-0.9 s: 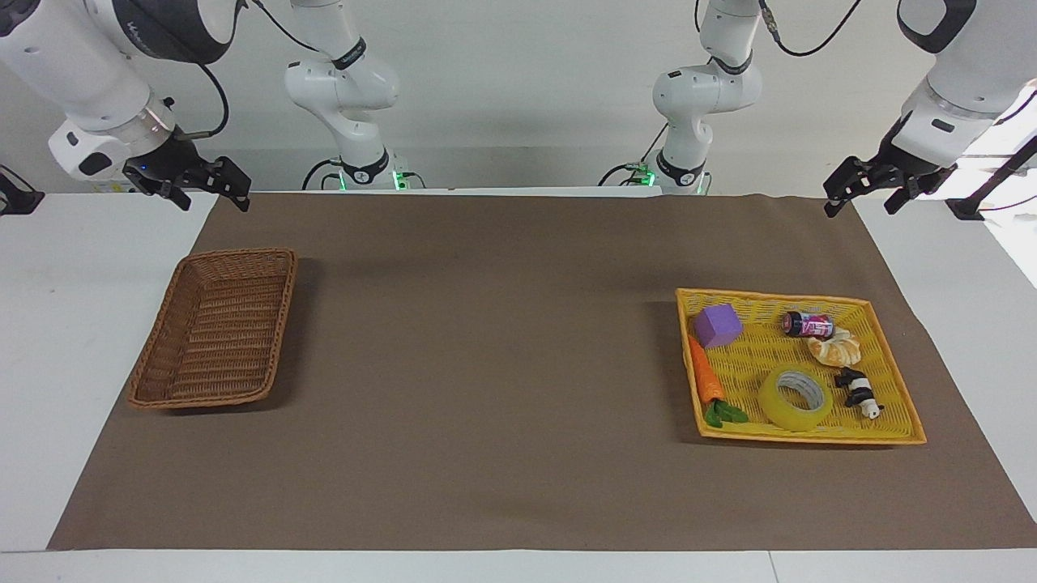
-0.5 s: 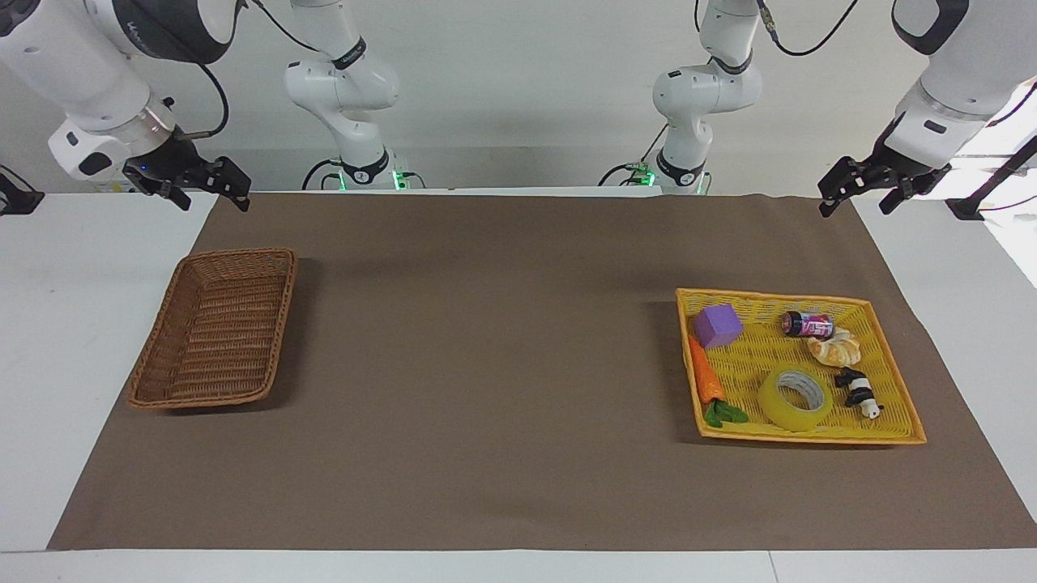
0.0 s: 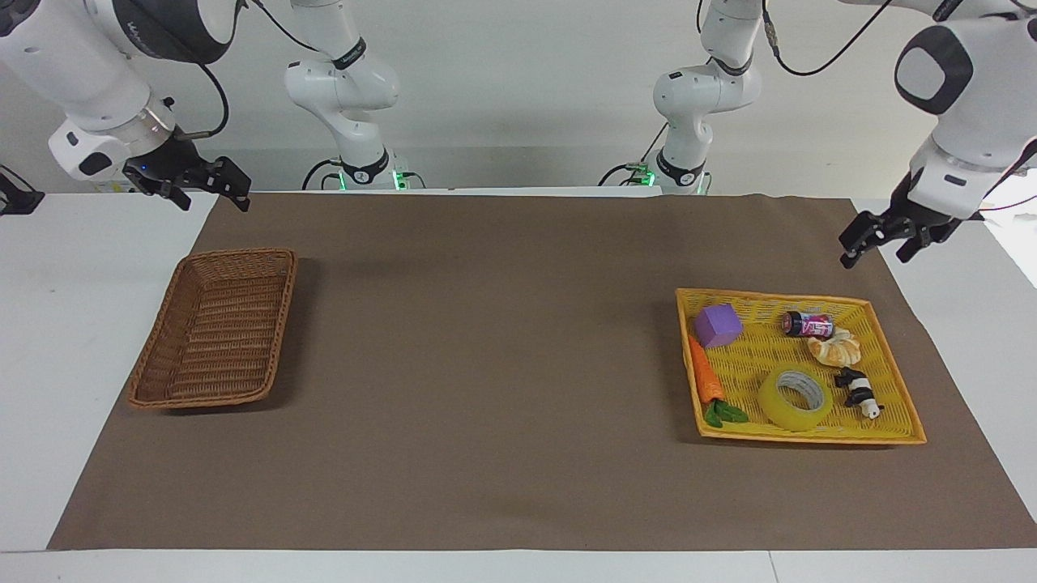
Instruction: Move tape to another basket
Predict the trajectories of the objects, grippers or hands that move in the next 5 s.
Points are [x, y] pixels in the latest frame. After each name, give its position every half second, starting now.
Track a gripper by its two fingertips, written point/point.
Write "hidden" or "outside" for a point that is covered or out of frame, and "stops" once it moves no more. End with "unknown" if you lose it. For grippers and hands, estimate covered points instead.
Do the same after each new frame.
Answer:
yellow tape roll: [796, 398] [796, 398] [796, 398] [796, 398] [792, 398] [811, 381] [601, 300] [535, 270] stops
robot's left gripper: [849, 263]/[902, 257] [829, 362]/[868, 356] [820, 375]/[857, 370] [803, 400]/[837, 396] [804, 405]/[815, 403] [829, 383]/[839, 382] [614, 309]/[625, 307] [543, 276]/[554, 275] stops
robot's right gripper: [189, 205]/[244, 206] [189, 205]/[244, 206] [189, 205]/[244, 206] [189, 205]/[244, 206] [189, 205]/[244, 206] [189, 199]/[242, 201] [191, 189]/[243, 189] [345, 246]/[372, 226] [453, 264]/[465, 250] [495, 262]/[509, 248] [496, 265]/[510, 246]

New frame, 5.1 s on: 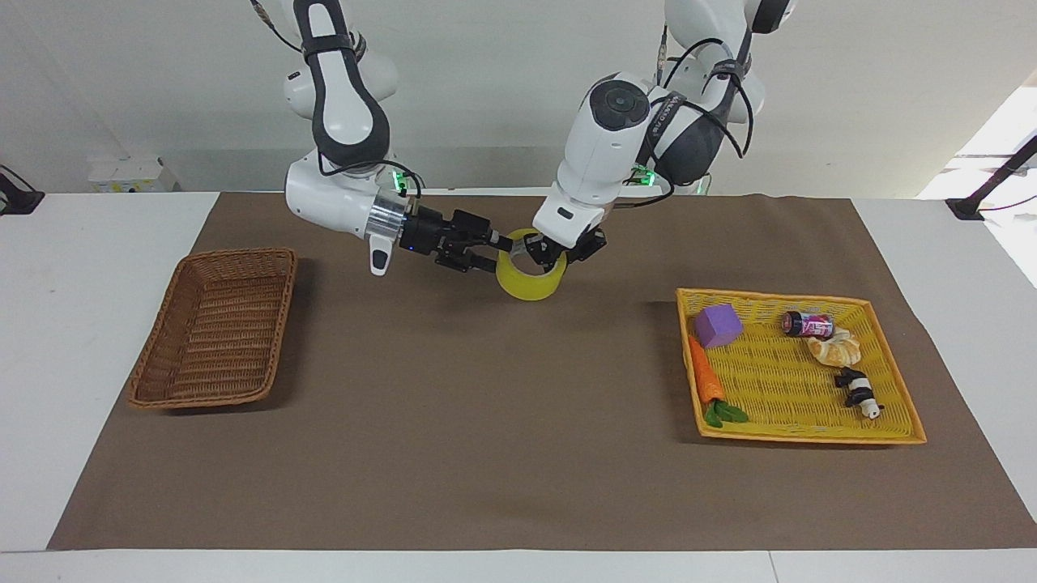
yellow tape roll: [531, 264] [531, 264] [532, 264] [533, 263] [517, 267] [395, 271] [254, 284] [230, 302] [227, 312] [219, 325] [219, 325]
robot's left gripper: [547, 275]/[558, 274] [548, 275]/[558, 274] [549, 273]/[560, 272] [550, 272]/[561, 271] [562, 238]/[610, 231] [805, 234]/[852, 224] [891, 230]/[937, 218] [884, 240]/[936, 230] [864, 248]/[917, 239] [851, 250]/[905, 243] [836, 252]/[890, 247]
robot's right gripper: [496, 266]/[510, 246] [497, 267]/[511, 247] [504, 264]/[514, 250] [506, 263]/[515, 250] [505, 263]/[514, 251] [368, 279]/[378, 267] [212, 285]/[218, 273] [203, 300]/[210, 288] [204, 311]/[213, 296] [162, 314]/[198, 290] [170, 220]/[228, 211]

